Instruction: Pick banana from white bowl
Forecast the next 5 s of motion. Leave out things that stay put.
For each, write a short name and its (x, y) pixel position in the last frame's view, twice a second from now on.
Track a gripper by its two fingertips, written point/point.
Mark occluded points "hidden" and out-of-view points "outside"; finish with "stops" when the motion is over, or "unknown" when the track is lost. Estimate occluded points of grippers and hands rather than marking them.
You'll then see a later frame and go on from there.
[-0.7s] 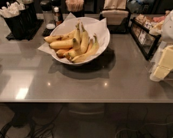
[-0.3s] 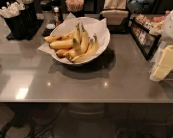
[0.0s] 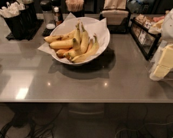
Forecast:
white and yellow robot gripper: (149, 32)/(153, 78) (129, 24)/(143, 69) (108, 18)/(129, 61) (93, 13)/(118, 55) (90, 12)/(111, 52) (85, 14)/(102, 49) (81, 19)/(95, 47) (77, 24)/(89, 48) (71, 27)/(84, 54) (71, 31)/(82, 54) (73, 40)/(79, 51)

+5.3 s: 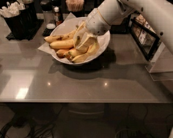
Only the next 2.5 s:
yellow banana: (78, 37) (79, 31) (80, 26) (82, 25) (87, 33) (90, 39)
white and yellow robot gripper: (75, 45)/(78, 49) (75, 36)/(78, 42) (76, 26)/(79, 35) (78, 23)/(82, 33) (84, 30)/(87, 42) (88, 35)/(91, 47)

